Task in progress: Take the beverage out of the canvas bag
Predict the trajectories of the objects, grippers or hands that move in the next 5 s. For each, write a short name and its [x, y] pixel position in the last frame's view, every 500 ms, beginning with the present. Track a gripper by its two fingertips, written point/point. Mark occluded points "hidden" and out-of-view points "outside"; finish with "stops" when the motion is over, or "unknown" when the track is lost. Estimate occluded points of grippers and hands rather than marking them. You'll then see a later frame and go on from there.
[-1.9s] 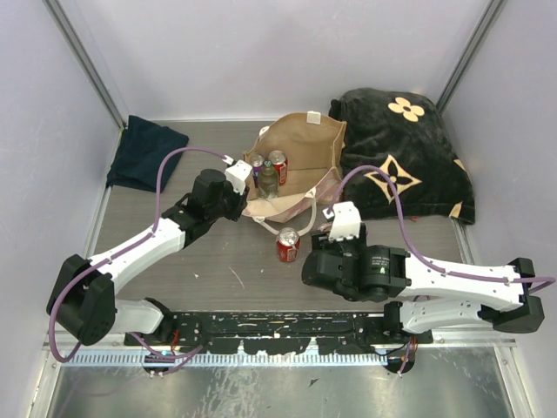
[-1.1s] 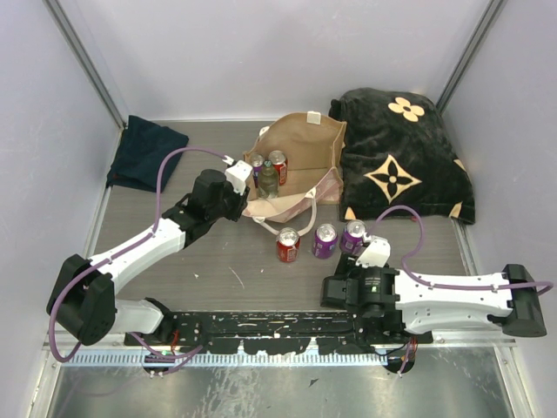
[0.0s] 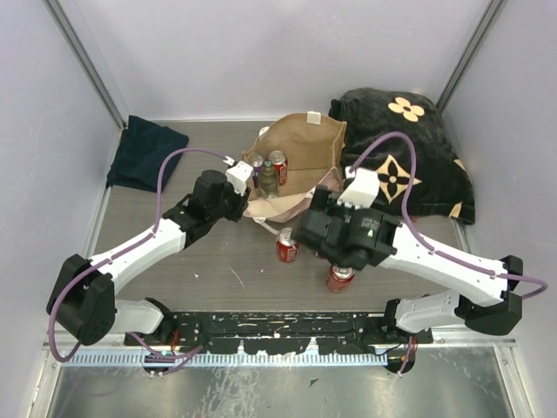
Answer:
tan canvas bag: [295, 167] [295, 167] [295, 167] [294, 167] [293, 167] [292, 167] [292, 167] [292, 167] [289, 174] stops
clear glass bottle: [268, 181] [268, 181] [268, 181] [268, 181] [268, 181] [268, 181] [268, 181] [268, 181] [279, 200] stops
robot's right gripper: [319, 207]/[356, 217] [285, 146]/[319, 147] [277, 137]/[301, 138] [264, 151]/[292, 153] [263, 156]/[289, 158] [266, 157]/[289, 159] [265, 159]/[287, 160] [265, 162]/[287, 163] [270, 181]/[289, 181] [274, 178]/[294, 177] [277, 156]/[300, 152]

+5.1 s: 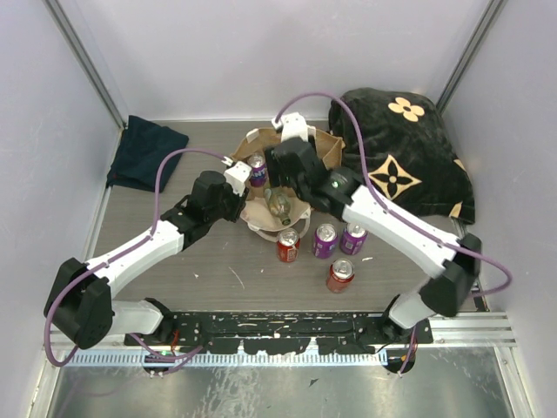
robot's right gripper: [275, 168]/[299, 161] [291, 251]/[312, 240] [287, 262]/[308, 251] [295, 283]/[315, 270] [290, 293]/[316, 276] [269, 249]/[296, 231] [266, 187]/[272, 184] [267, 218]/[290, 206] [262, 223]/[284, 214] [272, 229]/[288, 223] [278, 218]/[286, 215]

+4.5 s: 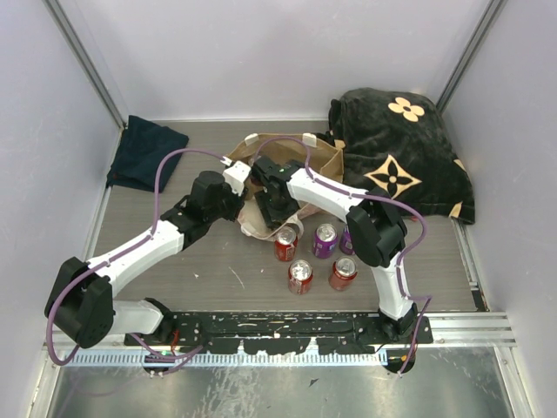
tan canvas bag: [288, 180] [287, 179] [286, 177] [287, 175] [289, 174] [290, 173] [291, 172] [287, 172] [287, 171] [289, 168] [290, 166]
clear glass bottle: hidden hidden [283, 183] [293, 177] [304, 169] [305, 168] [306, 167] [308, 169] hidden hidden [266, 253]
robot's left gripper: [235, 197]/[243, 202] [236, 195]/[244, 200] [236, 195]/[244, 200] [237, 195]/[245, 200] [237, 195]/[245, 200] [237, 194]/[245, 199] [237, 194]/[245, 199] [237, 194]/[245, 199] [236, 191]/[244, 196] [231, 183]/[242, 189] [231, 183]/[242, 189]
robot's right gripper: [272, 229]/[288, 223] [278, 217]/[286, 214] [278, 183]/[286, 180] [288, 165]/[296, 163] [298, 154]/[306, 153] [302, 150]/[313, 150] [304, 148]/[311, 148] [302, 152]/[311, 151] [269, 140]/[280, 136] [249, 208]/[257, 200] [254, 240]/[261, 232]

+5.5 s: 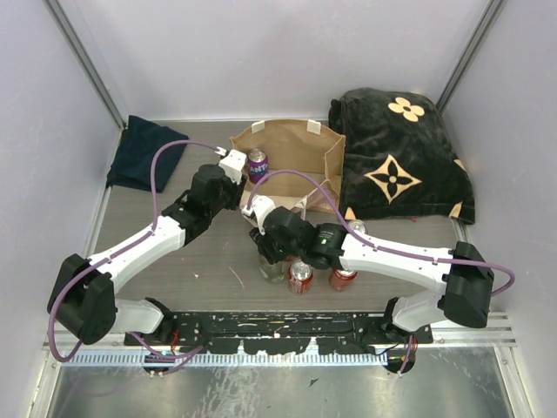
tan canvas bag: [290, 166] [290, 166] [288, 169] [288, 168] [285, 164] [285, 163] [283, 163] [282, 162] [277, 164] [261, 154] [245, 143]
purple soda can: [258, 166] [258, 166] [258, 167] [257, 167] [255, 165] [255, 165] [255, 164] [256, 163] [270, 152] [303, 129] hidden
robot's left gripper: [231, 184]/[242, 189] [230, 184]/[242, 189] [230, 185]/[241, 190] [233, 187]/[244, 191] [234, 185]/[245, 189] [235, 185]/[246, 189] [233, 184]/[245, 188] [234, 184]/[243, 187] [233, 181]/[233, 181] [210, 171]/[210, 171] [212, 170]/[214, 170]
robot's right gripper: [260, 250]/[267, 243] [248, 234]/[271, 213] [261, 159]/[284, 153] [254, 164]/[279, 158] [244, 155]/[268, 150] [242, 154]/[265, 149] [241, 158]/[262, 153] [242, 162]/[261, 157] [251, 146]/[273, 138] [295, 114]/[325, 108] [310, 160]/[335, 156]

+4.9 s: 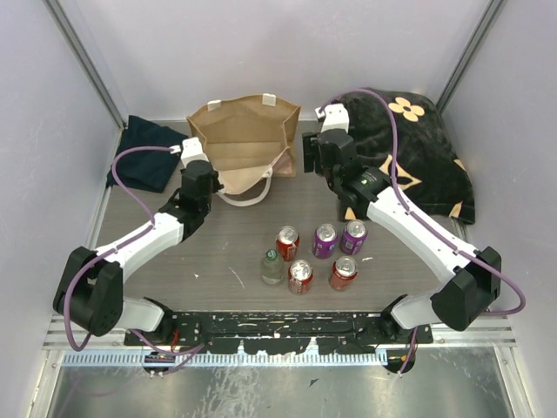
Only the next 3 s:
purple soda can: hidden [310, 200] [306, 211] stops
robot's left gripper: [210, 170]/[212, 170] [214, 180]/[231, 176] [201, 175]/[230, 170] [193, 176]/[223, 171] [180, 173]/[211, 170] [153, 171]/[185, 164] [131, 159]/[156, 144]
robot's right gripper: [310, 153]/[336, 149] [298, 193]/[321, 188] [294, 205]/[316, 200] [289, 200]/[317, 195] [326, 161]/[357, 163] [396, 161]/[425, 177] [413, 161]/[442, 181]

